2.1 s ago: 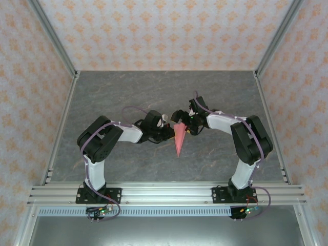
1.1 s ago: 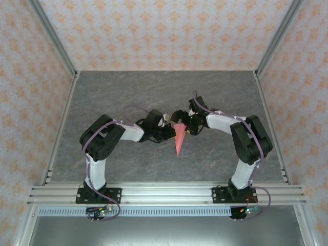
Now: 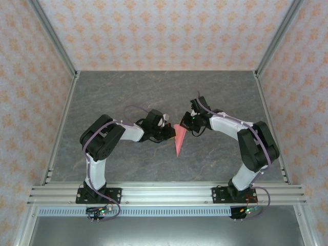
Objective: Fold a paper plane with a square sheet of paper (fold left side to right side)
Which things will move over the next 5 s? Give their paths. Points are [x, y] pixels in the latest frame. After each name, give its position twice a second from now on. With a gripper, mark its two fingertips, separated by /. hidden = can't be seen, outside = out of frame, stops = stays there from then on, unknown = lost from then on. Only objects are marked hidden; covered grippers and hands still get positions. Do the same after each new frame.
robot's left gripper: [176, 135]/[176, 135] [176, 135]/[176, 135] [176, 135]/[176, 135] [176, 135]/[176, 135] [172, 131]/[174, 130] [181, 142]/[183, 141] [181, 145]/[182, 144] [180, 146]/[181, 145] stops
robot's right gripper: [181, 125]/[181, 125] [182, 130]/[182, 130] [182, 132]/[182, 132] [183, 133]/[183, 133] [183, 134]/[183, 134] [183, 134]/[183, 134] [183, 134]/[183, 134] [183, 134]/[183, 134] [183, 134]/[183, 134] [185, 128]/[185, 129] [182, 138]/[183, 138]

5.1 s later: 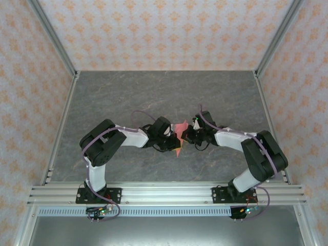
robot's right gripper: [182, 138]/[182, 138] [181, 140]/[181, 140] [181, 139]/[181, 139] [183, 135]/[184, 135] [185, 130]/[185, 130] [186, 127]/[186, 127] [190, 121]/[190, 121] [184, 121]/[184, 121] [181, 130]/[181, 130] stops

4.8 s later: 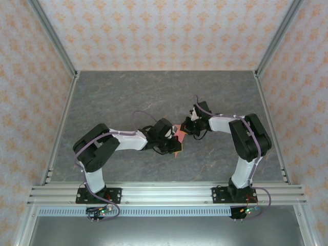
robot's left gripper: [182, 150]/[182, 150] [181, 152]/[181, 151] [180, 152]/[181, 152] [180, 153]/[180, 153] [178, 157]/[179, 157] [178, 156]/[178, 156] [179, 149]/[179, 149] [179, 152]/[179, 152] stops
robot's right gripper: [181, 130]/[181, 130] [181, 130]/[181, 131] [181, 131]/[181, 131] [181, 131]/[181, 131] [181, 131]/[181, 131] [181, 131]/[181, 131] [181, 131]/[181, 131] [184, 129]/[184, 129] [178, 139]/[178, 139] [180, 138]/[180, 138] [185, 128]/[185, 128]

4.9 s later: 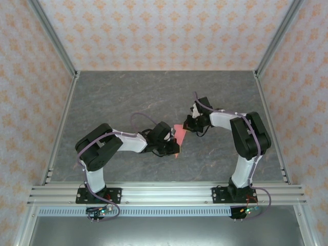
pink paper plane: [179, 137] [179, 136] [177, 137] [178, 136] [178, 136] [177, 137] [180, 143] [184, 145] [188, 143] stops
robot's left gripper: [179, 152]/[179, 152] [178, 153]/[178, 153] [175, 159]/[175, 159] [163, 151]/[165, 151] [134, 135]/[145, 133] [128, 138]/[140, 135] [126, 138]/[138, 136] [126, 137]/[138, 134] [124, 136]/[142, 133] stops
robot's right gripper: [184, 129]/[184, 129] [185, 128]/[185, 128] [182, 127]/[183, 128] [186, 114]/[190, 116] [173, 129]/[183, 129] [177, 133]/[178, 133] [178, 131]/[178, 131] [195, 137]/[199, 138] [186, 145]/[194, 144] [185, 150]/[194, 149] [186, 152]/[192, 151]

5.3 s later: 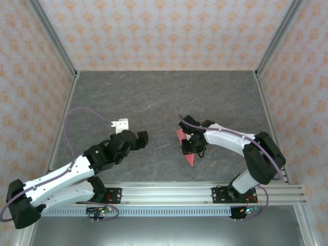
pink paper plane: [188, 143] [188, 144] [188, 144] [188, 144] [188, 145] [187, 144] [184, 139] [179, 116] [177, 109] [178, 110] [179, 111]
robot's right gripper: [186, 152]/[191, 151] [186, 150]/[192, 150] [186, 153]/[193, 152] [186, 152]/[193, 151] [187, 155]/[193, 154] [188, 155]/[192, 155] [187, 154]/[190, 153] [180, 119]/[180, 119] [178, 118]/[178, 118] [177, 120]/[179, 120] [177, 117]/[183, 116]

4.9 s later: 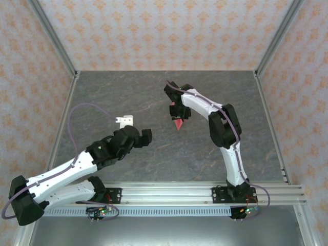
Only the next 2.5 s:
robot's left gripper: [128, 131]/[148, 131] [102, 124]/[119, 115] [84, 127]/[103, 120] [96, 118]/[115, 116] [98, 115]/[116, 113] [99, 115]/[117, 114]
robot's right gripper: [177, 119]/[182, 119] [195, 107]/[213, 107] [230, 123]/[248, 129] [224, 114]/[241, 119] stops

